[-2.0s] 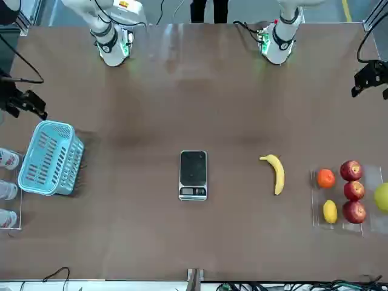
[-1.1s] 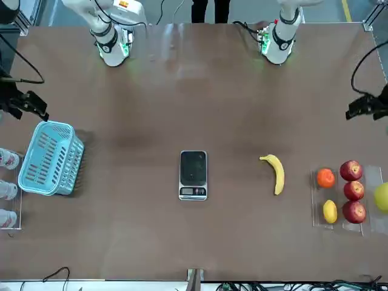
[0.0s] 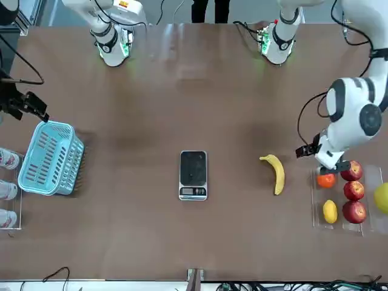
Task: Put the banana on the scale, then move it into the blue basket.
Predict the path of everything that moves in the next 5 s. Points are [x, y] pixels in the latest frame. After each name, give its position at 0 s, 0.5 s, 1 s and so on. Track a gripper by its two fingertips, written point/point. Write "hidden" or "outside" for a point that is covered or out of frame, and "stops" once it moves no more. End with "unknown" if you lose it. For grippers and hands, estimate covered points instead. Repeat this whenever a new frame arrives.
yellow banana: [276, 172] [276, 172] [276, 172] [261, 170] [234, 167] [208, 165] [198, 167] stops
left gripper: [19, 119]/[47, 121] [18, 119]/[46, 122] [16, 119]/[44, 122] [15, 119]/[44, 122] [16, 119]/[44, 122] [16, 119]/[44, 122] [16, 119]/[44, 122] [29, 126]/[55, 127] [49, 137]/[72, 135] [69, 147]/[90, 142] [109, 156]/[126, 151]
right gripper: [321, 173]/[343, 170] [303, 173]/[320, 175] [284, 174]/[298, 179] [260, 173]/[272, 180] [233, 171]/[246, 177] [206, 168]/[219, 175] [195, 169]/[208, 174] [215, 171]/[227, 174] [251, 174]/[264, 175] [287, 176]/[302, 176] [315, 161]/[333, 161]

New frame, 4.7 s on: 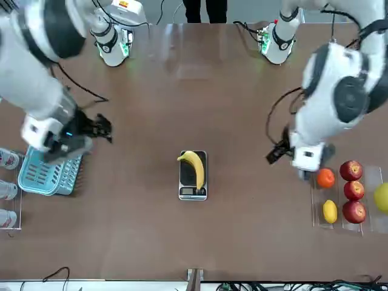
yellow banana: [196, 169] [196, 169] [196, 169] [196, 169] [196, 170] [196, 172] [161, 170] [104, 165] [47, 161] [46, 156] [46, 152]
left gripper: [78, 152]/[97, 145] [129, 159]/[146, 155] [181, 167]/[195, 164] [192, 170]/[205, 167] [192, 172]/[205, 168] [192, 173]/[205, 170] [157, 171]/[170, 168] [99, 167]/[112, 164] [41, 162]/[53, 160] [41, 158]/[53, 157] [40, 153]/[53, 154]
right gripper: [301, 177]/[316, 176] [324, 151]/[344, 151] [347, 125]/[372, 126] [339, 116]/[367, 115] [337, 115]/[367, 114] [340, 116]/[370, 113] [341, 115]/[371, 113] [340, 113]/[371, 111] [340, 111]/[371, 110] stops

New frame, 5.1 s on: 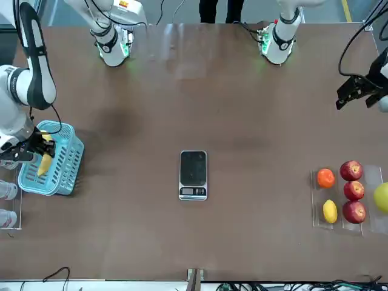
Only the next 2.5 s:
yellow banana: [46, 153] [63, 157] stops
left gripper: [40, 153]/[53, 155] [35, 156]/[58, 155] [48, 164]/[73, 162] [32, 122]/[61, 122] [28, 107]/[58, 107] [33, 109]/[61, 109]

